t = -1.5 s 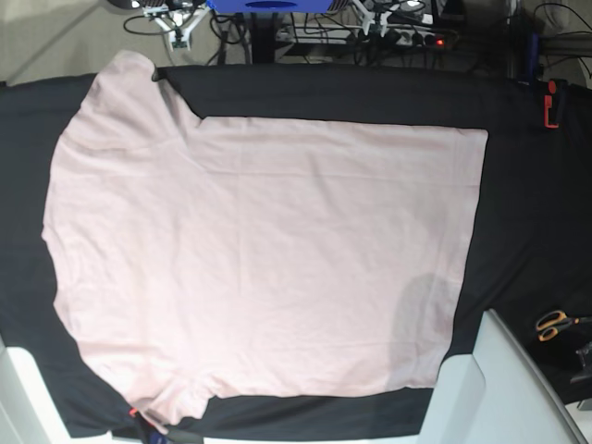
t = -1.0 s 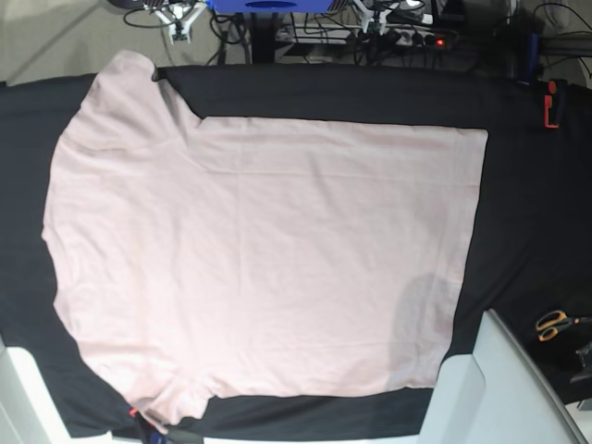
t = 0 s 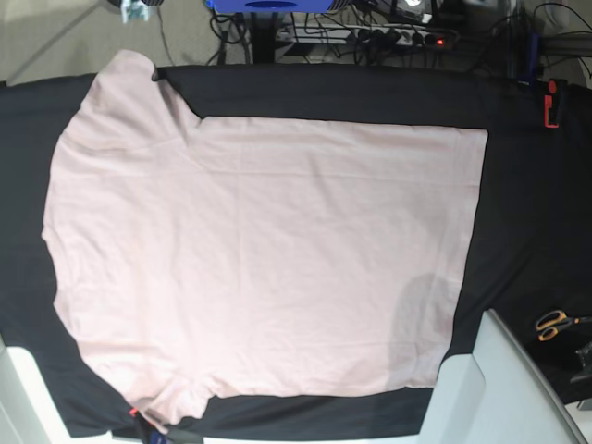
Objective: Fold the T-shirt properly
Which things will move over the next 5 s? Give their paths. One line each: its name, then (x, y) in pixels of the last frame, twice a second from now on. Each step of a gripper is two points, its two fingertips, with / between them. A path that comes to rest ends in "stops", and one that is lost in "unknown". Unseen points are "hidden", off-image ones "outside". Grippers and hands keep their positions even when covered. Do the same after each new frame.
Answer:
pale pink T-shirt: (248, 248) (248, 248) (248, 248) (248, 248) (248, 248) (248, 248) (248, 248) (248, 248) (248, 251) (248, 267) (249, 283)
robot's left gripper: outside (535, 110)/(529, 111) (552, 117)/(545, 117) (551, 117)/(545, 116) (541, 117)/(534, 118) (526, 111)/(505, 118) (487, 134)/(467, 141) (480, 145)/(461, 153) (463, 144)/(462, 144) (476, 170)/(475, 171) (456, 219)/(455, 220)
robot's right gripper: outside (164, 103)/(137, 107) (72, 128)/(46, 119) (106, 102)/(83, 94) (108, 101)/(96, 97) (108, 97)/(108, 97) (108, 97)/(108, 97) (108, 97)/(108, 97) (113, 100)/(112, 100) (92, 153)/(91, 153) (67, 211)/(67, 211)

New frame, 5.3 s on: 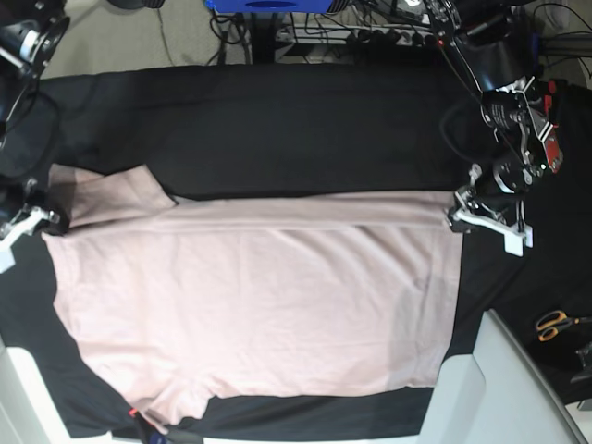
pale pink T-shirt: (250, 293) (251, 296) (253, 298) (253, 300) (253, 301) stops
robot's left gripper: (455, 229)/(454, 230) (472, 259)/(471, 260) (449, 272)/(448, 273) (458, 283)/(457, 284) (458, 283)/(456, 284) (461, 303)/(460, 303) (501, 296)/(467, 317) (521, 227)/(476, 236) (506, 194)/(467, 208) (485, 207)/(450, 227) (491, 218)/(463, 247)
robot's right gripper: (63, 234)/(62, 234) (89, 264)/(89, 264) (97, 279)/(97, 279) (106, 299)/(106, 299) (104, 303)/(103, 303) (109, 319)/(108, 319) (94, 341)/(72, 326) (41, 239)/(32, 208) (48, 249)/(48, 217) (59, 224)/(59, 222) (62, 223)/(62, 222)

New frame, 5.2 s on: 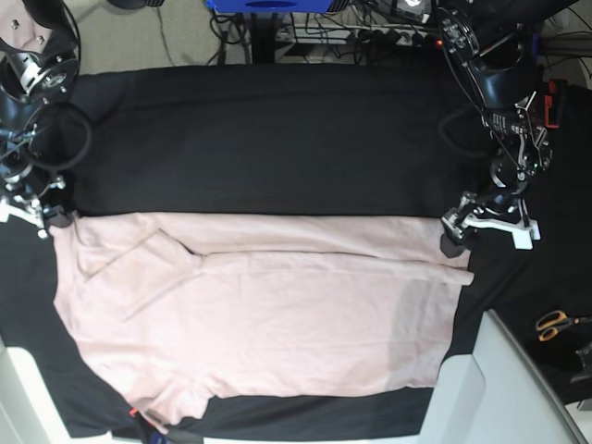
pale pink T-shirt: (254, 305) (255, 304) (256, 302) (257, 285) (257, 254) (255, 221) (253, 205) (252, 197) (252, 192) stops
robot's left gripper: (479, 225)/(449, 251) (464, 240)/(445, 261) (446, 240)/(446, 240) (456, 209)/(456, 209) (460, 173)/(459, 173) (462, 133)/(461, 133) (462, 119)/(461, 119) (463, 113)/(462, 114) (466, 112)/(466, 112) (465, 110)/(465, 110) (547, 72)/(523, 88)
robot's right gripper: (62, 223)/(62, 221) (62, 222)/(62, 221) (62, 223)/(62, 221) (51, 210)/(51, 209) (44, 178)/(43, 176) (41, 136)/(41, 135) (47, 118)/(46, 116) (37, 122)/(36, 120) (35, 117)/(34, 116) (36, 110)/(33, 106) (12, 119)/outside

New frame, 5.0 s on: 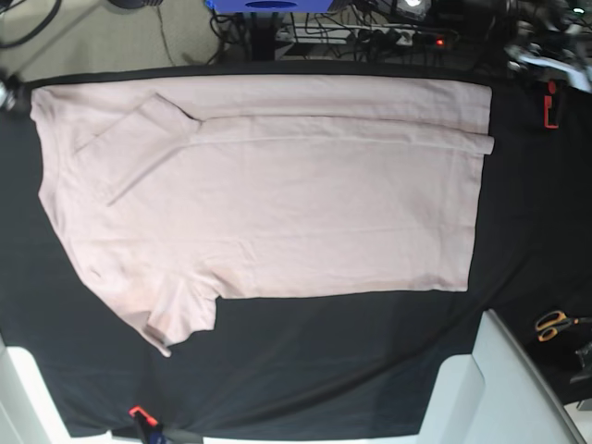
robot's left gripper: (547, 72)/(523, 88) (571, 224)/(537, 227) (549, 229)/(517, 232) (551, 234)/(518, 236) (518, 236)/(485, 234) (526, 234)/(493, 232) (522, 227)/(489, 225) (523, 220)/(490, 218) stops
robot's right gripper: (12, 119)/outside (50, 275)/(25, 265) (80, 275)/(54, 267) (95, 271)/(69, 264) (92, 273)/(65, 265) (78, 275)/(76, 274) (71, 279)/(70, 279) (67, 262)/(46, 256) (87, 266)/(67, 260) (77, 263)/(76, 263) (69, 265)/(68, 264)

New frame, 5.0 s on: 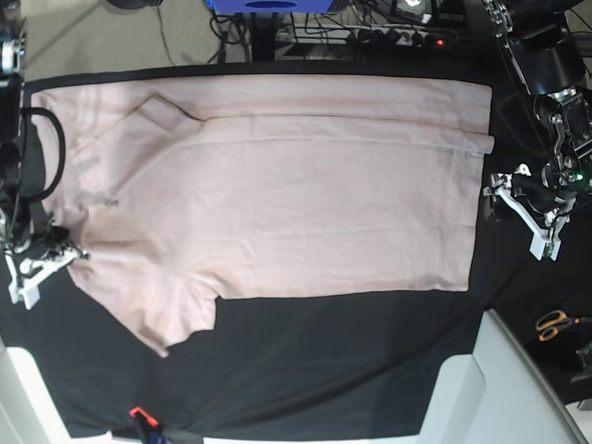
robot's left gripper: (522, 221)/(489, 218) (521, 220)/(488, 218) (521, 216)/(488, 213) (523, 215)/(490, 213) (524, 217)/(492, 214) (514, 228)/(483, 230) (481, 262)/(452, 273) (490, 241)/(461, 251) (480, 239)/(451, 248) (457, 242)/(453, 243) (457, 231)/(456, 232)
robot's right gripper: (69, 265)/(68, 264) (74, 221)/(73, 221) (87, 248)/(64, 236) (101, 280)/(77, 271) (125, 282)/(101, 274) (114, 276)/(113, 276) stops

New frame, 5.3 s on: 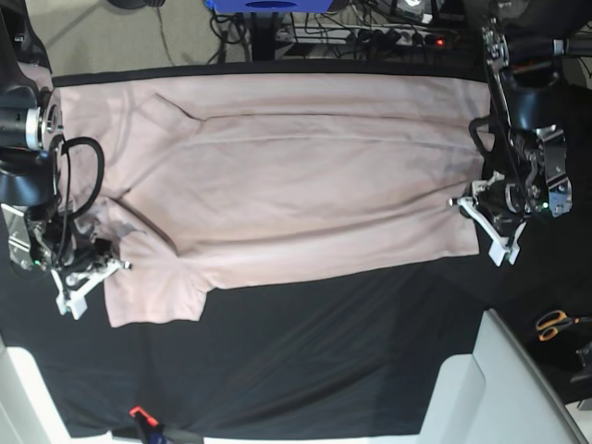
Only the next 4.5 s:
pale pink T-shirt: (253, 180) (252, 179) (252, 179) (252, 179) (252, 179) (252, 179) (255, 188) (258, 192) stops
robot's left gripper: (465, 208)/(464, 209) (480, 201)/(464, 203) (512, 232)/(487, 237) (493, 232)/(470, 241) (479, 243)/(455, 249) (464, 244)/(463, 245) (468, 289)/(466, 290) (468, 308)/(466, 308) (469, 308)/(467, 308) (470, 292)/(469, 292)
robot's right gripper: (114, 271)/(113, 271) (114, 271)/(113, 270) (114, 271)/(113, 270) (114, 271)/(113, 271) (114, 271)/(113, 271) (114, 271)/(113, 271) (111, 300)/(110, 300) (114, 324)/(113, 324) (99, 329)/(97, 329) (97, 304)/(96, 304)

